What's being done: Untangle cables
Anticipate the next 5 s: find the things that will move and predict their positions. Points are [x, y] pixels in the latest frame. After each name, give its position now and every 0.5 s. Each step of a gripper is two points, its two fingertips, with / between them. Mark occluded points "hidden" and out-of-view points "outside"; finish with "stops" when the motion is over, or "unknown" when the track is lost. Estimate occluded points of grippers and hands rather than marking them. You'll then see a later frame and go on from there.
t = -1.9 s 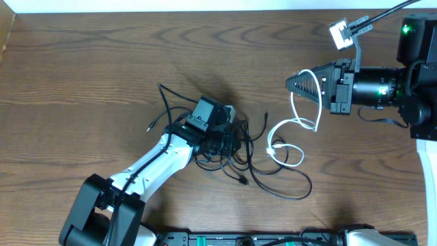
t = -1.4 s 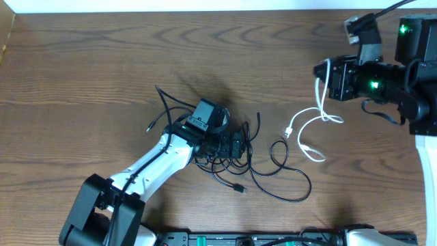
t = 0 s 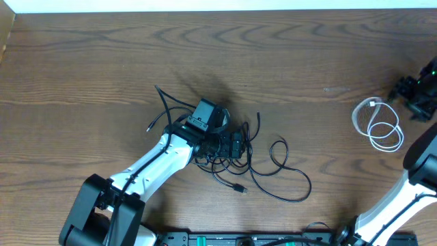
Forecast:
white USB cable: [378, 125] [378, 128] [378, 130] [380, 131] [388, 125] [391, 122] stops
left gripper: [242, 140]/[239, 152] [242, 140]/[239, 152] [242, 140]/[239, 152] [242, 140]/[239, 152] [242, 140]/[239, 152] [242, 140]/[239, 152] [242, 140]/[239, 152] [242, 139]/[239, 150] [237, 137]/[235, 146] [233, 135]/[232, 141] [231, 134]/[229, 138]
right gripper: [390, 96]/[414, 118] [376, 103]/[403, 124] [363, 110]/[391, 130] [356, 113]/[383, 132] [375, 104]/[391, 118] [387, 88]/[415, 113] [344, 93]/[376, 116] [299, 124]/[324, 138] [278, 128]/[297, 141] [257, 132]/[270, 145] [248, 134]/[259, 146]

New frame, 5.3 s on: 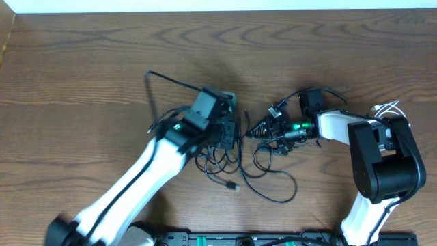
black cable bundle: [233, 153] [214, 139] [208, 156] [218, 160] [245, 150] [255, 146] [258, 143] [262, 139] [262, 139] [262, 139] [251, 143]
left gripper: [230, 133]/[229, 137] [203, 125]/[203, 131] [199, 139]/[199, 144] [219, 137]/[219, 141] [247, 134]/[246, 139] [209, 124]/[208, 128] [196, 128]/[195, 132] [184, 133]/[183, 136] [206, 138]/[204, 142] [217, 139]/[215, 143] [223, 134]/[221, 138]
right gripper: [247, 134]/[259, 146] [253, 148]/[256, 152] [255, 146]/[257, 150] [243, 149]/[246, 154] [251, 141]/[252, 147] [260, 137]/[261, 144] [262, 130]/[263, 137] [264, 122]/[266, 129] [251, 125]/[254, 132] [252, 122]/[255, 129] [245, 125]/[247, 131]

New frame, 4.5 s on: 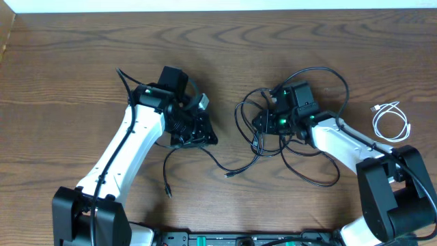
black cable bundle: [262, 139] [251, 143] [240, 147] [231, 149] [218, 146] [199, 138] [204, 133] [218, 133] [223, 134] [221, 137] [218, 139]
left gripper: [217, 139]/[215, 143] [223, 134]/[221, 138] [228, 128]/[227, 133] [216, 128]/[215, 133] [185, 130]/[183, 134] [159, 131]/[156, 135] [165, 133]/[163, 137] [190, 136]/[188, 140] [206, 140]/[204, 144] [188, 147]/[183, 156] [173, 146]/[163, 156]
right gripper: [252, 122]/[255, 129] [245, 125]/[247, 131] [238, 128]/[239, 132] [233, 135]/[234, 139] [246, 131]/[247, 135] [290, 120]/[289, 124] [304, 130]/[302, 134] [288, 149]/[287, 153] [266, 158]/[267, 162] [248, 159]/[249, 163] [242, 156]/[244, 161]

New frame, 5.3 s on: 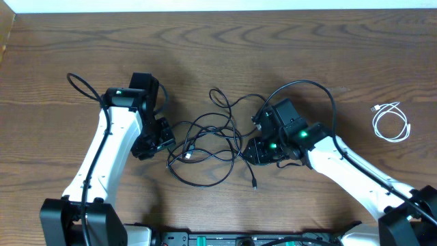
left gripper: [172, 141]/[160, 150] [191, 137]/[188, 147] [193, 127]/[191, 137] [198, 128]/[196, 137] [202, 129]/[200, 138] [206, 130]/[205, 139] [203, 130]/[201, 138] [197, 131]/[196, 136] [193, 131]/[192, 136] [190, 131]/[188, 136] [160, 137]/[157, 141]
right gripper: [242, 154]/[244, 159] [230, 148]/[232, 154] [212, 156]/[217, 162] [209, 151]/[214, 157] [207, 146]/[211, 153] [210, 144]/[214, 151] [214, 150]/[219, 157] [214, 151]/[217, 157] [217, 137]/[218, 142] [256, 126]/[257, 131] [304, 159]/[303, 165]

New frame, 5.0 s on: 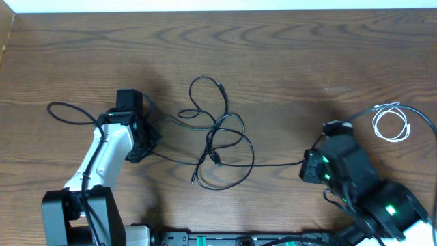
black cable bundle: [214, 138] [212, 141] [211, 143] [211, 143] [212, 145] [214, 151] [217, 156] [218, 160] [219, 159] [219, 158] [216, 156]
left gripper: [160, 137]/[157, 141] [156, 138]/[154, 142] [155, 139]/[153, 143] [161, 138]/[159, 142] [163, 138]/[161, 142] [163, 138]/[161, 142] [163, 137]/[161, 142] [163, 137]/[161, 142] [163, 137]/[161, 142] [167, 136]/[165, 141] [177, 132]/[175, 137]
right gripper: [304, 159]/[303, 165] [290, 150]/[290, 156] [270, 140]/[271, 147] [228, 130]/[229, 140] [207, 135]/[209, 145] [206, 140]/[209, 149] [205, 145]/[208, 153] [203, 150]/[208, 158] [202, 159]/[208, 164] [203, 158]/[208, 162] [201, 151]/[205, 156]

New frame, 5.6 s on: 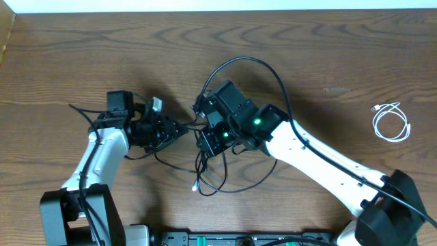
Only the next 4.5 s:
black cable bundle: [212, 154] [208, 150] [199, 164] [199, 162] [199, 162] [198, 163] [193, 166] [189, 170] [184, 172] [201, 173]
left gripper: [188, 128]/[187, 132] [183, 130]/[182, 135] [175, 135]/[173, 139] [174, 136]/[172, 140] [182, 135]/[180, 139] [186, 135]/[184, 139] [185, 135]/[183, 139] [185, 135]/[183, 139] stops
right gripper: [199, 143]/[202, 148] [184, 139]/[186, 144] [190, 131]/[192, 135] [221, 141]/[224, 146] [214, 141]/[218, 150] [207, 141]/[212, 153] [200, 143]/[206, 153] [193, 144]/[199, 154] [186, 147]/[192, 154] [191, 141]/[195, 147]

